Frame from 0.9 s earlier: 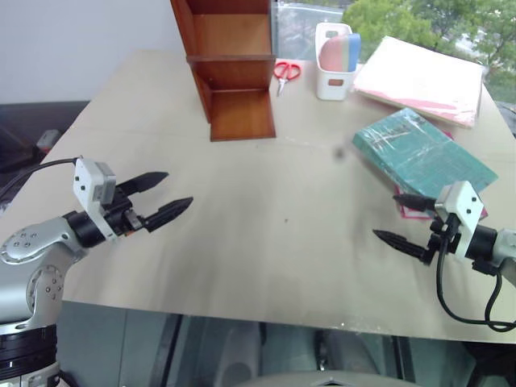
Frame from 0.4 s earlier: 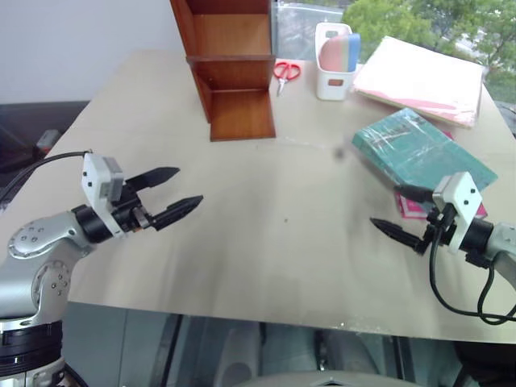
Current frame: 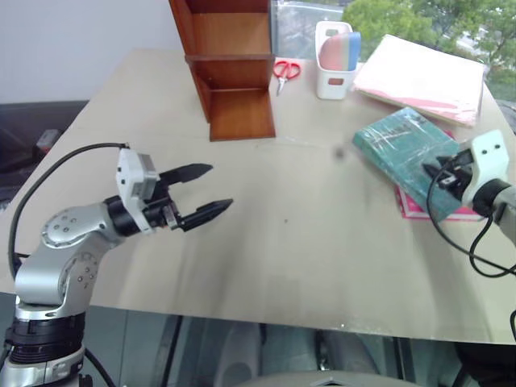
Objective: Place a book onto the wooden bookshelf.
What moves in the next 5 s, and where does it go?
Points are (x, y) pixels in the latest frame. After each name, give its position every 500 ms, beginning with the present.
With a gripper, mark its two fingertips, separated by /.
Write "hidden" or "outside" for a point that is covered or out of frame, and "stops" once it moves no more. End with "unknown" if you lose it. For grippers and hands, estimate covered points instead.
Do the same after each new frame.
teal book: (423, 160) (423, 160) (421, 159) (417, 159) (406, 157) (393, 155) (378, 152) (367, 149) (335, 148) (310, 151) (322, 152)
pink book: (431, 172) (431, 172) (431, 172) (431, 172) (423, 170) (410, 168) (394, 165) (383, 163) (356, 162) (333, 161) (344, 164)
left gripper: (213, 166)/(233, 200) (241, 168)/(259, 208) (247, 174)/(264, 214) (245, 172)/(263, 211) (241, 175)/(256, 217) (239, 179)/(250, 226) (238, 182)/(247, 231) (235, 179)/(246, 227) (230, 179)/(243, 228) (218, 178)/(236, 223) (214, 168)/(235, 202)
right gripper: (436, 157)/(422, 165) (462, 136)/(449, 144) (470, 144)/(461, 148) (477, 145)/(473, 144) (463, 155)/(459, 155) (447, 161)/(442, 163) (431, 160)/(426, 163) (417, 152)/(413, 155) (391, 151)/(388, 155) (369, 148)/(365, 152) (408, 162)/(386, 187)

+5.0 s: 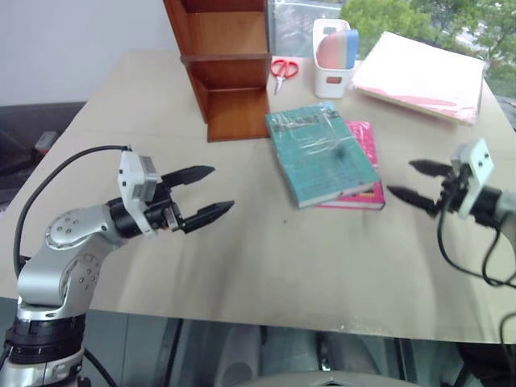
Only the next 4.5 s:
teal book: (322, 152) (322, 152) (324, 151) (325, 151) (323, 141) (344, 79) (343, 25) (330, 12) (275, 35) (257, 37)
left gripper: (214, 168)/(235, 202) (268, 160)/(263, 165) (288, 144)/(280, 166) (297, 150)/(290, 163) (300, 145)/(294, 154) (301, 88)/(307, 99) (302, 30)/(310, 43) (302, 7)/(308, 19) (257, 26)/(259, 46) (244, 28)/(246, 49)
right gripper: (408, 162)/(386, 187) (389, 172)/(364, 209) (392, 163)/(364, 200) (394, 162)/(363, 197) (391, 161)/(360, 196) (389, 153)/(359, 189) (385, 140)/(357, 178) (389, 122)/(356, 159) (408, 88)/(368, 132) (427, 85)/(385, 134)

